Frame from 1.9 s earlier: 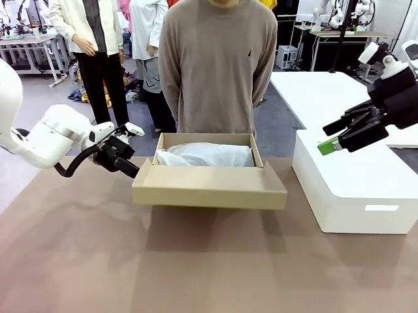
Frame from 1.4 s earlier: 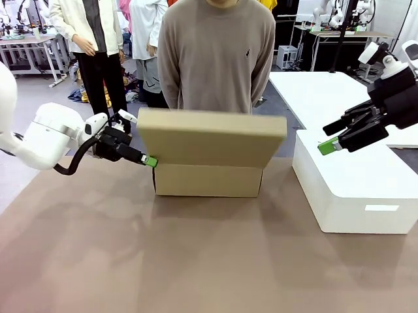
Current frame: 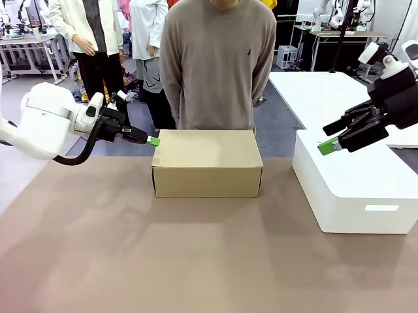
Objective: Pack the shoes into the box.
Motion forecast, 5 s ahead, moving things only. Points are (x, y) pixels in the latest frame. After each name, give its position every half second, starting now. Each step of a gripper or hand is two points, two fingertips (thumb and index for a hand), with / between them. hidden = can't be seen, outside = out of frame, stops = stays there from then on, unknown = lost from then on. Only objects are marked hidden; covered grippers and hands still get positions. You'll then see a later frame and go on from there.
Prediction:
robot's left gripper: (159, 142)/(159, 142) (159, 142)/(159, 142) (154, 139)/(154, 139) (125, 144)/(124, 141) (110, 149)/(105, 141) (115, 143)/(106, 131) (116, 138)/(104, 121) stops
robot's right gripper: (326, 132)/(321, 150) (326, 132)/(321, 150) (326, 132)/(321, 150) (326, 132)/(321, 150) (299, 120)/(295, 129) (256, 117)/(255, 117) (237, 124)/(237, 124) (237, 121)/(237, 122) (235, 122)/(235, 122) (219, 118)/(219, 118) (214, 130)/(214, 130)

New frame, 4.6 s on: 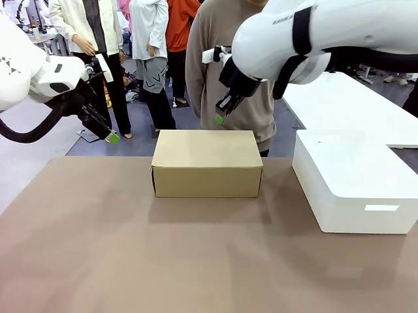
brown cardboard shoe box: (207, 164) (207, 165) (207, 165) (207, 165) (207, 165) (207, 165) (207, 165) (207, 165) (207, 165) (207, 165) (210, 152)
hand on the left: outside outside outside outside outside outside outside (169, 147)/(163, 157) (164, 143)/(156, 161) (160, 141)/(152, 164) (163, 129)/(155, 150)
hand on the right: outside outside outside outside outside (268, 156)/(275, 160) (263, 164)/(269, 170) (270, 158)/(277, 168) (263, 148)/(270, 167) (253, 143)/(263, 167) (253, 129)/(265, 153)
robot's right gripper: (219, 119)/(218, 119) (214, 131)/(214, 131) (217, 143)/(216, 143) (217, 146)/(216, 146) (214, 123)/(214, 124) (219, 125)/(219, 126) (223, 125)/(223, 126) (264, 149)/(263, 150) (292, 161)/(284, 173) (297, 156)/(283, 176) (296, 156)/(283, 177)

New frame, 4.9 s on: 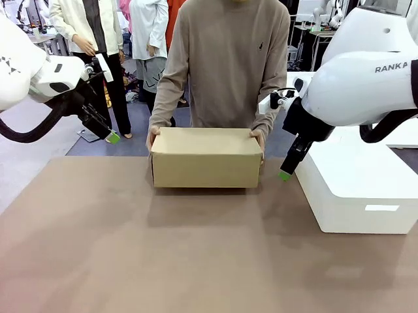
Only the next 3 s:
brown cardboard shoe box: (206, 158) (226, 128) (264, 103) hidden hidden hidden hidden
hand on the left: (159, 134)/(150, 154) (178, 108)/(176, 134) (223, 89)/(228, 114) outside outside (283, 125)/(282, 133) (220, 145)/(216, 150)
hand on the right: (251, 135)/(262, 160) (263, 104)/(275, 126) (282, 79)/(294, 95) outside outside (302, 71)/(312, 71) outside

